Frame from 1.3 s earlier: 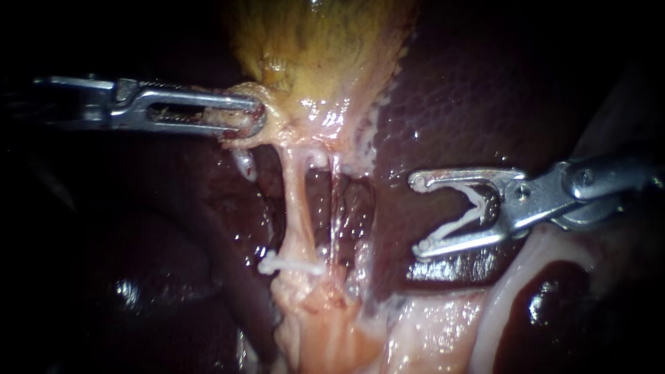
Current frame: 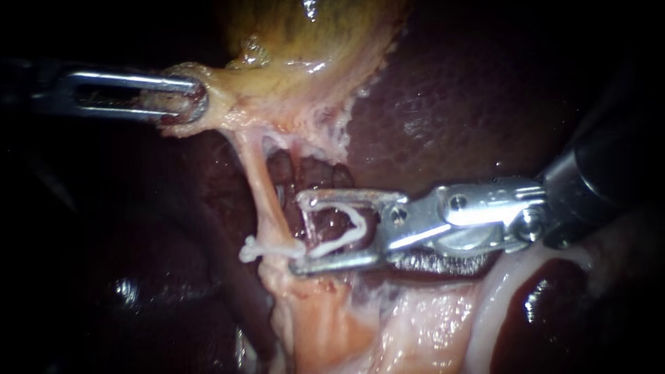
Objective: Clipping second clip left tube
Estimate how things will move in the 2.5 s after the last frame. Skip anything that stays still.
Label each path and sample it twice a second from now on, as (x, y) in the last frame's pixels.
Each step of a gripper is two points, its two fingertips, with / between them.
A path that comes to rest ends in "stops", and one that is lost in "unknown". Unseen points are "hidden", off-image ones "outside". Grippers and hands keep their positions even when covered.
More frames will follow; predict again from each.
white surgical clip: (335, 225) (292, 228) (282, 245) (271, 262) (262, 268) (258, 262)
pink duct with white clip: (266, 202) (260, 201) (261, 204) (259, 210) stops
right gripper: (299, 198)/(292, 267) (260, 199)/(253, 267) (245, 218)/(241, 286) (231, 237)/(228, 303) (218, 251)/(218, 293) (214, 252)/(215, 266)

